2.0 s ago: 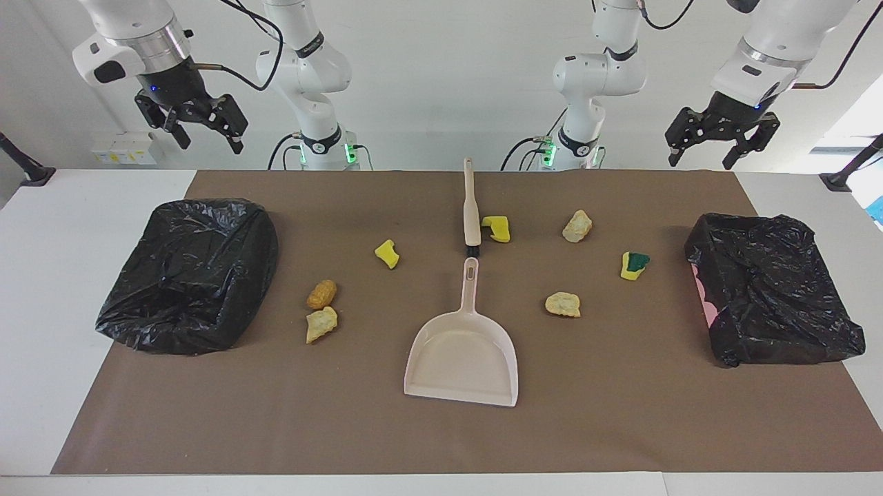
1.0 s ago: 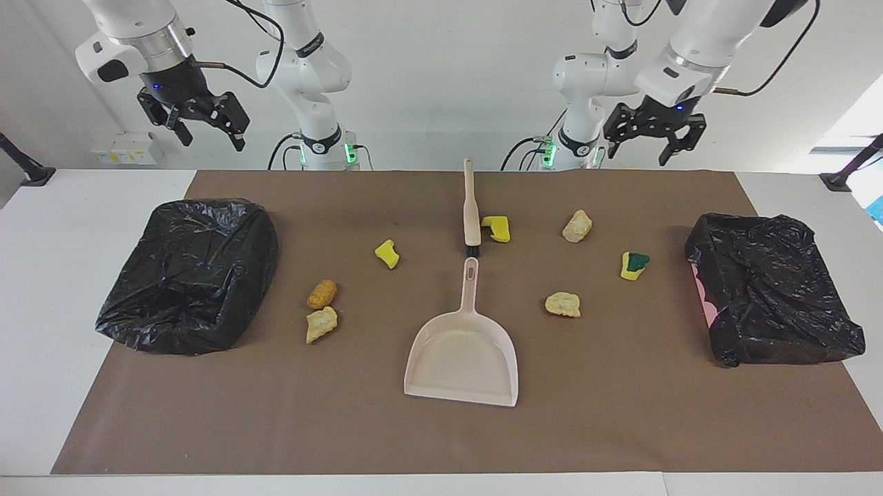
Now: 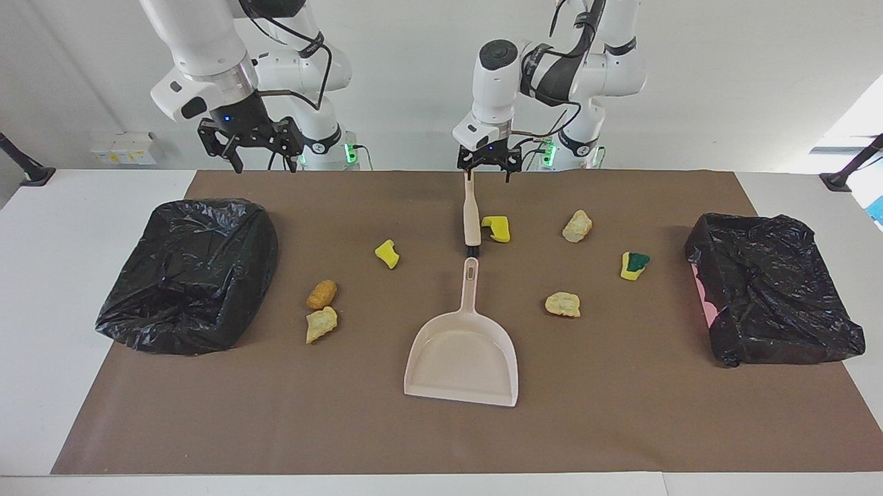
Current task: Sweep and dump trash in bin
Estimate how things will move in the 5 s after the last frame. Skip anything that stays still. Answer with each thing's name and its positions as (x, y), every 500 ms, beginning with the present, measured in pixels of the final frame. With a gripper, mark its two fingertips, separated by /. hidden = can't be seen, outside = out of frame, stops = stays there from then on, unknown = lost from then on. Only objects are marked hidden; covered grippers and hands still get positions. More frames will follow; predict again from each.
beige hand brush: (470, 212) (470, 212) (470, 212) (484, 220) (524, 237) (569, 245) (622, 245) (651, 234) (636, 239) (608, 240) (580, 234)
notched yellow sponge piece: (497, 227) (497, 227) (497, 227) (509, 229) (536, 234) (546, 238) stops
green and yellow sponge piece: (635, 265) (635, 265) (635, 265) (635, 265) (635, 265) (635, 265) (635, 265) (634, 265) (624, 268) (592, 271) (555, 275)
robot's left gripper: (471, 179)/(506, 181) (456, 182)/(484, 184) (467, 184)/(476, 185) (478, 190)/(486, 190) (515, 209)/(524, 209) (573, 210)/(583, 209) (625, 212)/(634, 209) (629, 208)/(638, 204) (612, 211)/(621, 209) (572, 211)/(582, 210) (567, 196)/(577, 194)
robot's right gripper: (240, 165)/(290, 165) (279, 215)/(326, 213) (359, 242)/(403, 244) (381, 256)/(423, 259) (396, 263)/(438, 267) (438, 268)/(476, 274) (449, 273)/(487, 280) (443, 280)/(480, 288) (449, 287)/(478, 293) (458, 293)/(471, 295) (448, 287)/(462, 288)

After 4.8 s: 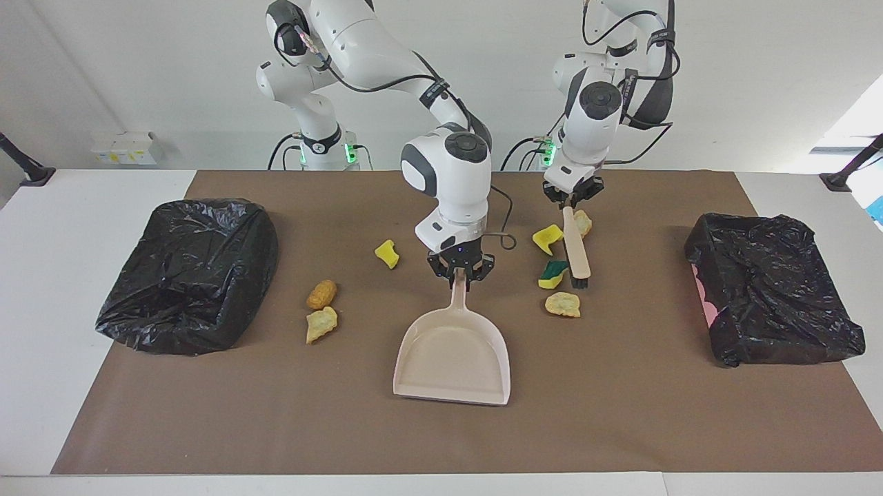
beige dustpan: (453, 346) (459, 348) (467, 340) (463, 323) (447, 290) (445, 276) (451, 274) stops
beige hand brush: (574, 240) (590, 224) (604, 205) (601, 198) (565, 213) (550, 230) (532, 244) (495, 251) (530, 273) (573, 290) (548, 287)
notched yellow sponge piece: (548, 238) (548, 238) (548, 238) (548, 238) (537, 242) (527, 246) (507, 249) (474, 247) stops
green and yellow sponge piece: (553, 274) (559, 275) (560, 276) (560, 276) (560, 276) (559, 285) (547, 302) (529, 311) (523, 313) (523, 313) (505, 299)
croissant piece: (577, 226) (577, 226) (577, 226) (577, 226) (564, 240) (555, 259) (530, 276) (490, 291) (475, 295) (475, 295) (465, 293)
croissant piece: (563, 304) (563, 304) (563, 304) (563, 304) (563, 304) (563, 311) (565, 326) (566, 335) (566, 336) (566, 336) (531, 321)
robot's left gripper: (563, 206)/(572, 205) (569, 191)/(578, 187) (580, 178)/(587, 173) (562, 181)/(568, 176) (532, 200)/(537, 194) (519, 226)/(525, 220) (498, 226)/(506, 223) (464, 221)/(472, 219) (508, 238)/(518, 236) (579, 266)/(590, 266) (579, 273)/(589, 274)
robot's right gripper: (452, 288)/(466, 290) (439, 291)/(453, 290) (426, 288)/(438, 283) (404, 280)/(412, 271) (385, 271)/(389, 259) (394, 266)/(397, 255) stops

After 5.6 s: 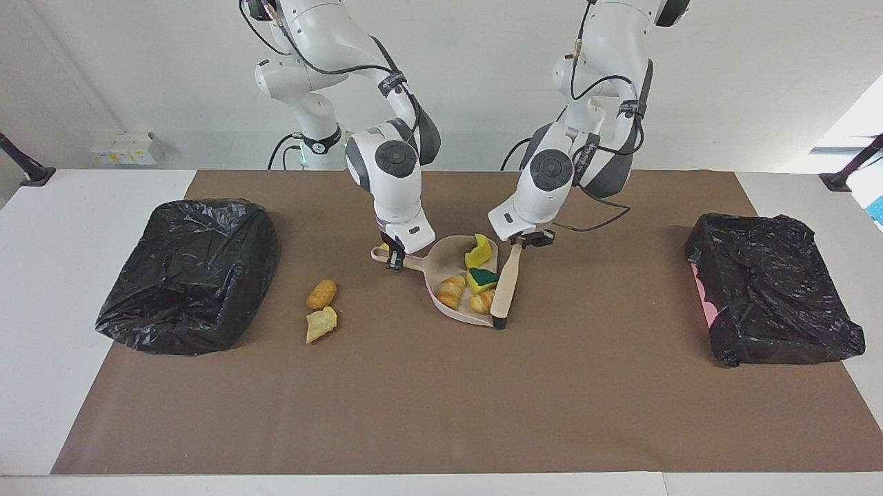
beige dustpan: (454, 276) (454, 276) (450, 280) (430, 279) (356, 274) (200, 248) (171, 241) (141, 232) (145, 233) (116, 225) (106, 209)
beige hand brush: (506, 281) (495, 266) (529, 262) (543, 239) (511, 216) (480, 205) stops
notched yellow sponge piece: (479, 251) (476, 250) (473, 252) (454, 250) (385, 242) (231, 216) (202, 210) (174, 202) (179, 206) (179, 216) (181, 218)
green and yellow sponge piece: (481, 280) (465, 269) (462, 272) (440, 271) (370, 264) (218, 238) (189, 231) (163, 224) (180, 229) (199, 236) (199, 236)
croissant piece: (451, 291) (444, 284) (439, 288) (416, 286) (341, 282) (187, 257) (157, 250) (134, 243) (151, 249) (175, 263) (175, 263)
croissant piece: (483, 300) (469, 288) (467, 292) (445, 291) (371, 287) (218, 259) (190, 252) (168, 249) (185, 253) (200, 260) (200, 260)
robot's left gripper: (509, 239)/(519, 242) (507, 225)/(516, 227) (535, 210)/(545, 209) (503, 189)/(512, 188) (472, 176)/(481, 175) (468, 178)/(476, 178) (458, 185)/(490, 185) (511, 206)/(550, 210) (609, 202)/(658, 210) (667, 167)/(721, 173) (681, 163)/(736, 167)
robot's right gripper: (398, 270)/(401, 260) (398, 272)/(401, 261) (388, 270)/(391, 259) (326, 263)/(331, 251) (214, 261)/(220, 249) (133, 243)/(140, 231) (54, 217)/(63, 205) (59, 219)/(64, 206) (31, 198)/(37, 185) (32, 197)/(40, 184) (17, 171)/(27, 159)

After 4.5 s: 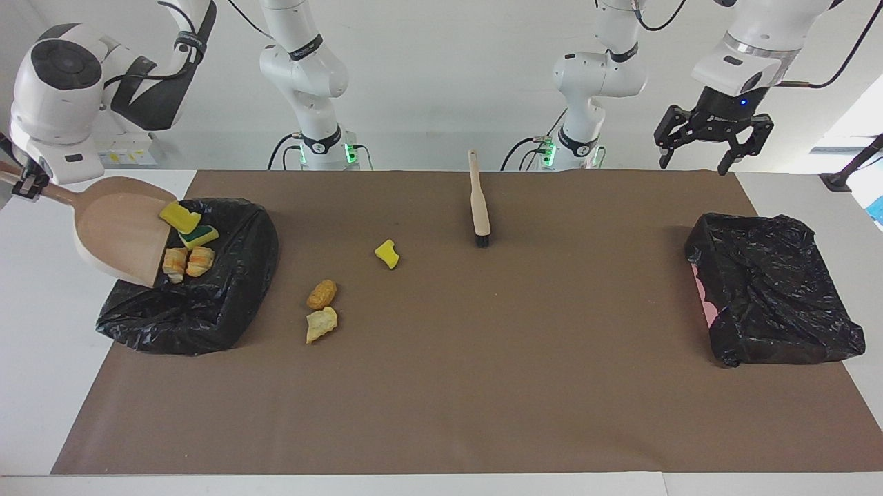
beige dustpan: (116, 225) (106, 209) (162, 231) (233, 255) (311, 285) (358, 310) (398, 323) (446, 330) (461, 337) stops
notched yellow sponge piece: (179, 216) (181, 218) hidden (190, 236) stops
robot's left gripper: (667, 167)/(721, 173) (681, 163)/(736, 167) (684, 163)/(738, 166) stops
robot's right gripper: (32, 197)/(40, 184) (17, 171)/(27, 159) (77, 196)/(88, 184) (147, 212)/(159, 201) (257, 235)/(271, 227) (328, 250)/(342, 247) (392, 262)/(406, 261) (447, 271)/(461, 272) (459, 287)/(483, 289) (457, 258)/(496, 260) (459, 224)/(496, 225)

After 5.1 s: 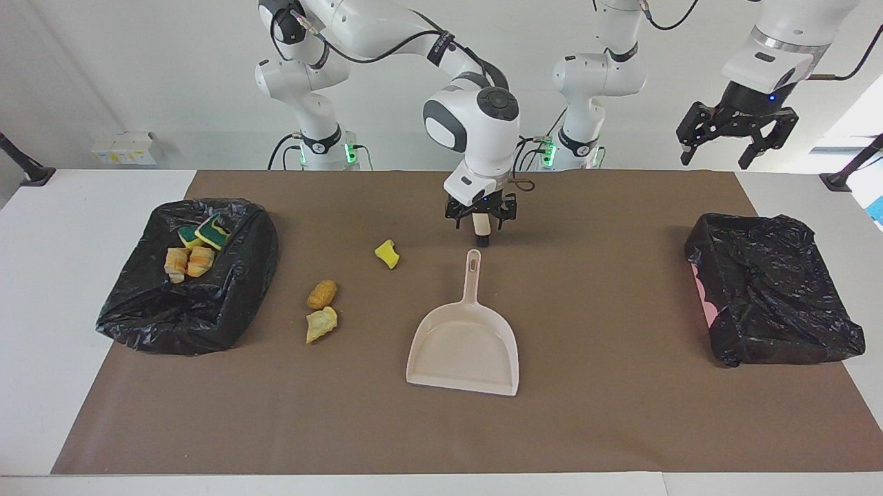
beige dustpan: (464, 339) (464, 339) (464, 339) (464, 339) (464, 339) (464, 339) (468, 336) (485, 324) (493, 310) (484, 293) (474, 287)
beige hand brush: (479, 204) (479, 204) (479, 204) (479, 204) (479, 204) (479, 204) (467, 208) (420, 224) (376, 245) (301, 281) (273, 299)
robot's left gripper: (689, 163)/(743, 166) (674, 162)/(727, 166) (568, 194)/(616, 202) (500, 248)/(543, 253) (471, 275)/(510, 278) (466, 282)/(495, 286) (472, 284)/(485, 286) (507, 272)/(520, 277) (541, 266)/(549, 276) (528, 261)/(534, 272) (518, 254)/(524, 264)
robot's right gripper: (458, 218)/(495, 219) (461, 194)/(496, 194) (457, 183)/(489, 181) (463, 183)/(489, 181) (467, 185)/(488, 184) (472, 184)/(481, 183) (463, 179)/(472, 178) (426, 186)/(436, 187) (366, 220)/(376, 220) (291, 250)/(302, 250) (267, 269)/(278, 269)

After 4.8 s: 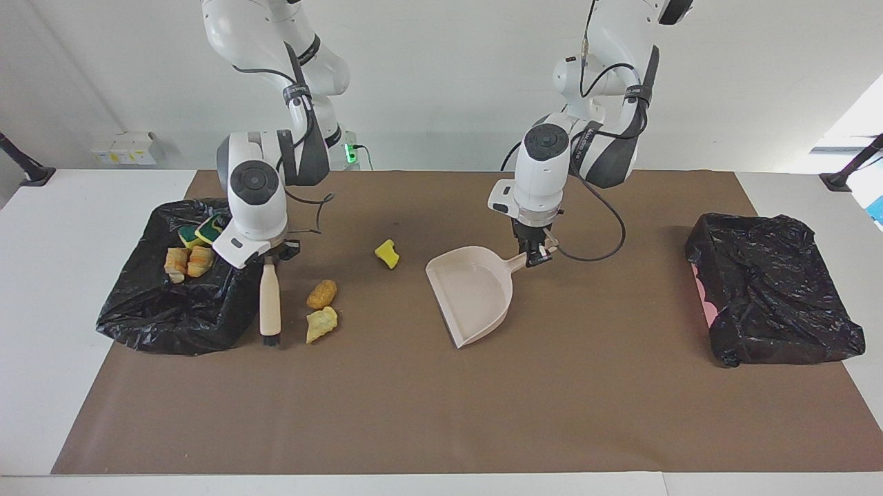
beige dustpan: (477, 288) (469, 285) (471, 281) (472, 279) (472, 278) (472, 272) (472, 265) (472, 262) (472, 260) (473, 260) (480, 260)
beige hand brush: (269, 296) (282, 303) (327, 300) (392, 281) (437, 265) (404, 254) (360, 238) (355, 233) (384, 236) (419, 244) (418, 243)
small yellow sponge piece: (388, 254) (388, 254) (388, 254) (391, 252) (393, 251) (393, 251) (393, 251) (393, 251) (414, 254) (446, 258) (459, 260)
brown oval bread roll: (322, 293) (323, 293) (350, 287) (408, 271) (454, 257) (465, 248) (466, 241) (467, 238) (467, 237) (468, 237) (475, 238)
pale bread chunk: (322, 324) (324, 324) (354, 320) (422, 297) (469, 277) (475, 269) (475, 262) (475, 259) (475, 258) (477, 258) (484, 259)
robot's left gripper: (524, 256)/(530, 266) (516, 253)/(522, 263) (519, 248)/(525, 258) (519, 247)/(525, 257) (519, 247)/(525, 256) (520, 246)/(525, 256) (520, 240)/(525, 250) stops
robot's right gripper: (264, 264)/(275, 263) (279, 272)/(289, 271) (336, 269)/(346, 268) (386, 254)/(396, 253) (433, 235)/(442, 233) (400, 224)/(410, 223) (363, 208)/(372, 209) (358, 204)/(367, 205) (391, 208)/(400, 209) (426, 222)/(435, 221) (406, 218)/(415, 217)

